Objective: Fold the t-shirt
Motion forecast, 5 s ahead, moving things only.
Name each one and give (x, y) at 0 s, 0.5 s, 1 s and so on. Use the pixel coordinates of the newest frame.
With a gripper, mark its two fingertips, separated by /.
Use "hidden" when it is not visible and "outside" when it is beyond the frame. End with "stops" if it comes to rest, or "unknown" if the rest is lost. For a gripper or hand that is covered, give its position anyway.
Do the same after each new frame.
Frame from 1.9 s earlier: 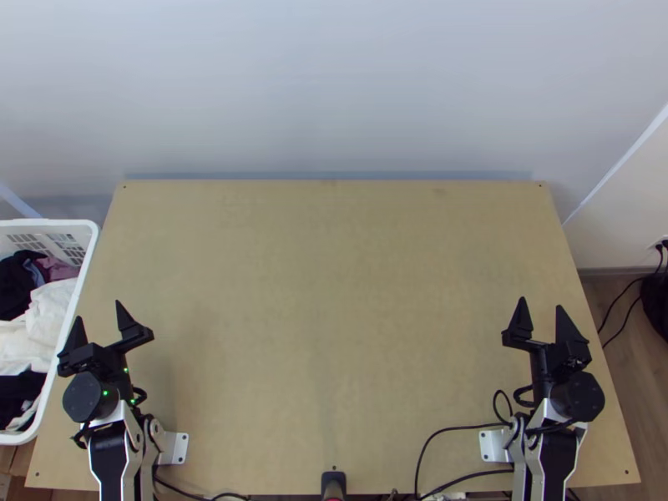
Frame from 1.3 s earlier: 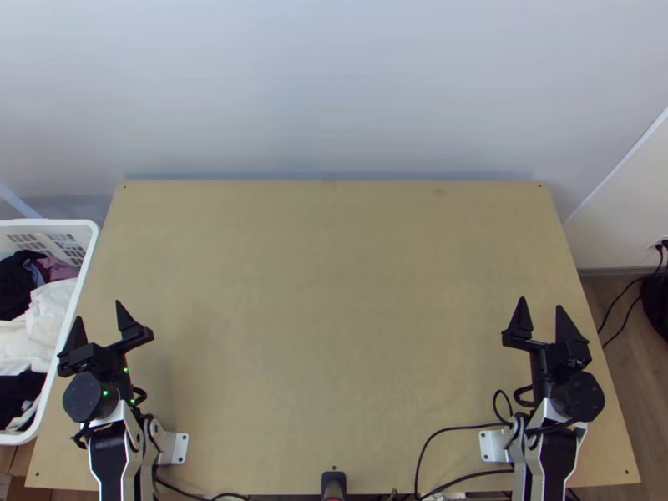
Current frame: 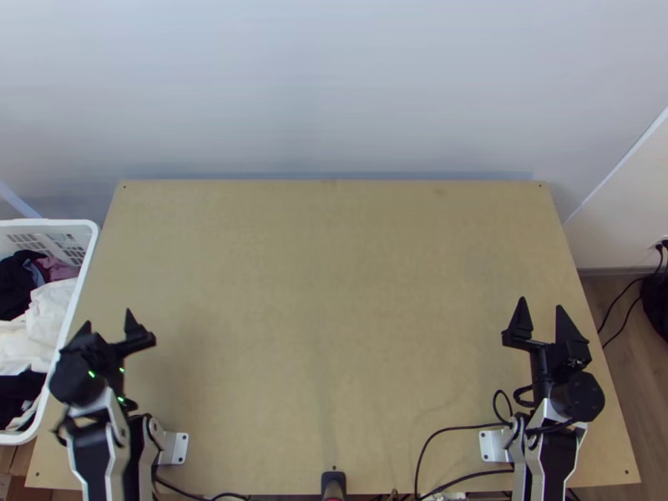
white printed t-shirt: (33, 328) (33, 328) (33, 328) (33, 328) (33, 325) (29, 309) (25, 268) (97, 233) (188, 271) (256, 289) (294, 295)
robot's left gripper: (110, 312)/(110, 312) (59, 280)/(59, 280) (57, 309)/(57, 309) (33, 310)/(33, 310) (43, 318)/(43, 318) outside outside (113, 155)/(113, 155) (280, 245)/(280, 245) (378, 290)/(378, 290) (423, 275)/(423, 275)

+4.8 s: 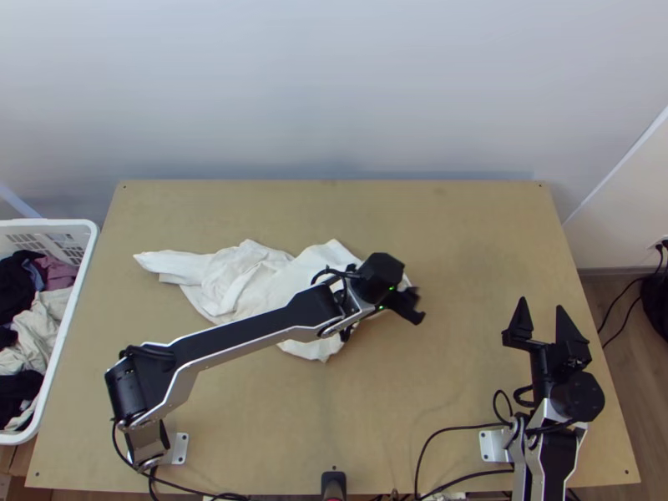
robot's left gripper: (415, 284)/(415, 284) (369, 235)/(369, 235) (245, 195)/(245, 195) (159, 213)/(159, 213) (141, 234)/(141, 234) (157, 244)/(157, 244) (156, 256)/(156, 256) (148, 268)/(148, 268) (140, 265)/(140, 265) (143, 265)/(143, 265) (145, 262)/(145, 262)
robot's right gripper: (542, 300)/(542, 300) (542, 300)/(542, 300) (542, 300)/(542, 300) (537, 299)/(537, 299) (487, 301)/(487, 301) (428, 291)/(428, 291) (362, 339)/(362, 339) (337, 370)/(337, 370) (318, 371)/(318, 371) (323, 362)/(323, 362) (332, 345)/(332, 345)

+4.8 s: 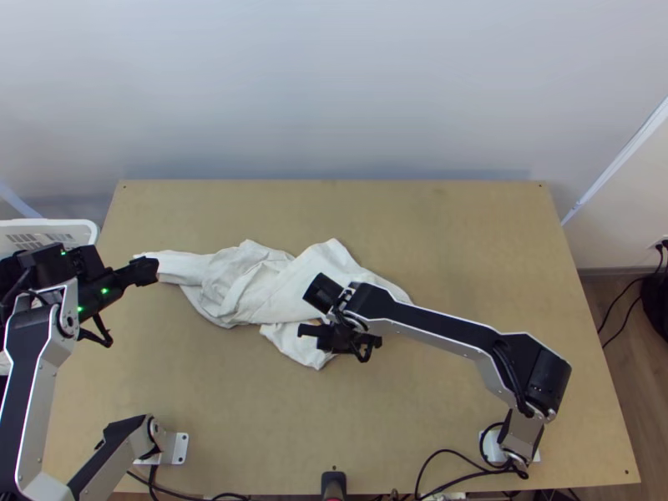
white printed t-shirt: (294, 295) (295, 291) (306, 294) (321, 298) (324, 294) (324, 282) (335, 245) (354, 193) (378, 168) (382, 238) (350, 338)
robot's left gripper: (144, 264)/(144, 264) (185, 263)/(185, 263) (254, 261)/(254, 261) (317, 258)/(317, 258) (333, 262)/(333, 262) (323, 219)/(323, 219) (252, 167)/(252, 167) (187, 93)/(187, 93) (113, 61)/(113, 61) outside (146, 259)/(146, 259)
robot's right gripper: (326, 348)/(326, 348) (357, 326)/(357, 326) (396, 321)/(396, 321) (416, 317)/(416, 317) (427, 317)/(427, 317) (444, 284)/(444, 284) (477, 229)/(477, 229) (515, 113)/(515, 113) (640, 26)/(640, 26) outside (518, 224)/(518, 224)

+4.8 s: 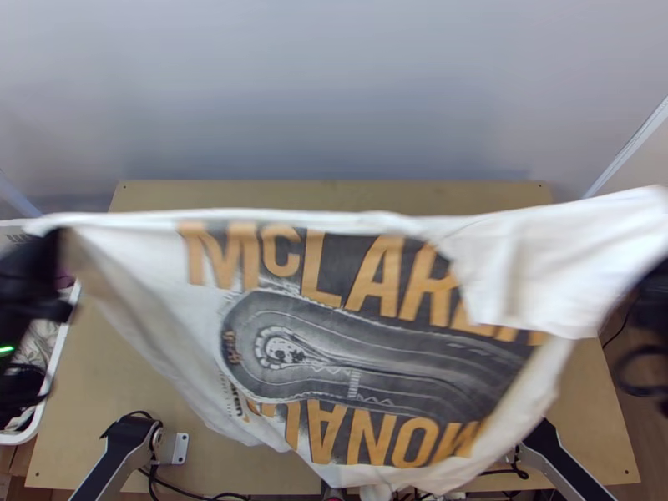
white printed t-shirt: (360, 329) (334, 352) (340, 338) (348, 316) (350, 306) stops
robot's left gripper: (72, 216)/(72, 216) (185, 270)/(185, 270) (216, 222)/(216, 222) (242, 202)/(242, 202) (245, 185)/(245, 185) (220, 175)/(220, 175) (223, 265)/(223, 265) (218, 326)/(218, 326) (229, 345)/(229, 345) (231, 350)/(231, 350) (238, 341)/(238, 341)
robot's right gripper: (635, 184)/(635, 184) (474, 238)/(474, 238) (469, 228)/(469, 228) (471, 212)/(471, 212) (483, 195)/(483, 195) (508, 235)/(508, 235) (491, 320)/(491, 320) (482, 326)/(482, 326) (481, 329)/(481, 329) (480, 332)/(480, 332) (478, 337)/(478, 337)

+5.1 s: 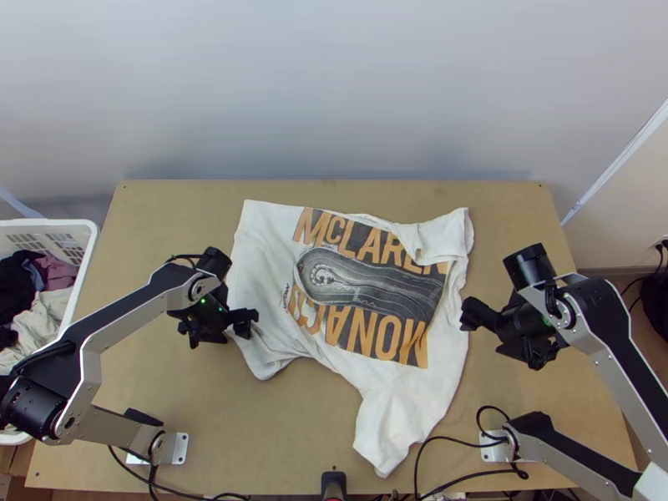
white printed t-shirt: (350, 307) (350, 307) (350, 306) (350, 306) (349, 306) (349, 305) (346, 297) (335, 264) (322, 210) (309, 135) (323, 133)
robot's left gripper: (239, 339)/(239, 339) (246, 329)/(246, 329) (242, 324)/(242, 324) (238, 322)/(238, 322) (236, 319)/(236, 319) (234, 318)/(234, 318) (232, 312)/(232, 312) (213, 249)/(213, 249) (153, 148)/(153, 148) (99, 41)/(99, 41) outside
robot's right gripper: (478, 337)/(478, 337) (481, 345)/(481, 345) (471, 385)/(471, 385) (455, 404)/(455, 404) (443, 408)/(443, 408) (438, 403)/(438, 403) (443, 364)/(443, 364) (448, 287)/(448, 287) (481, 152)/(481, 152) (502, 21)/(502, 21) outside

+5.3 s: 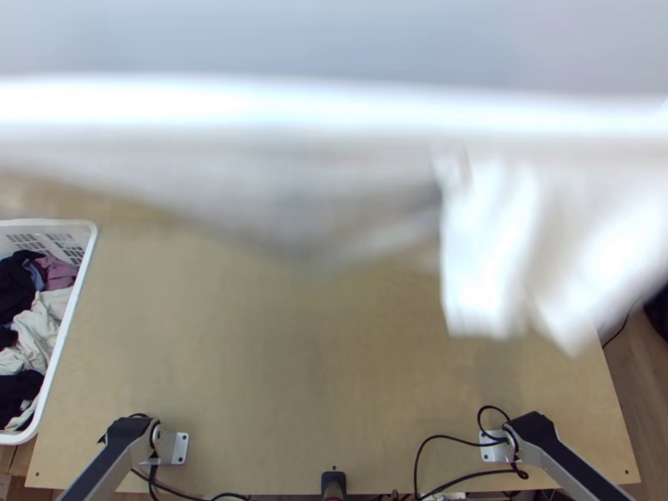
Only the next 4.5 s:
white printed t-shirt: (350, 183) (318, 350) (315, 352) (318, 341) (320, 320) (322, 295) (322, 300) (322, 307) stops
robot's left gripper: outside (33, 215)/(33, 215) (156, 244)/(156, 244) (185, 232)/(185, 232) (198, 208)/(198, 208) (207, 190)/(207, 190) (213, 217)/(213, 217) (206, 233)/(206, 233) (205, 254)/(205, 254) (198, 259)/(198, 259)
robot's right gripper: outside (596, 212)/(596, 212) (456, 245)/(456, 245) (443, 223)/(443, 223) (439, 197)/(439, 197) (444, 191)/(444, 191) (443, 200)/(443, 200) (440, 238)/(440, 238) (437, 256)/(437, 256) (445, 266)/(445, 266)

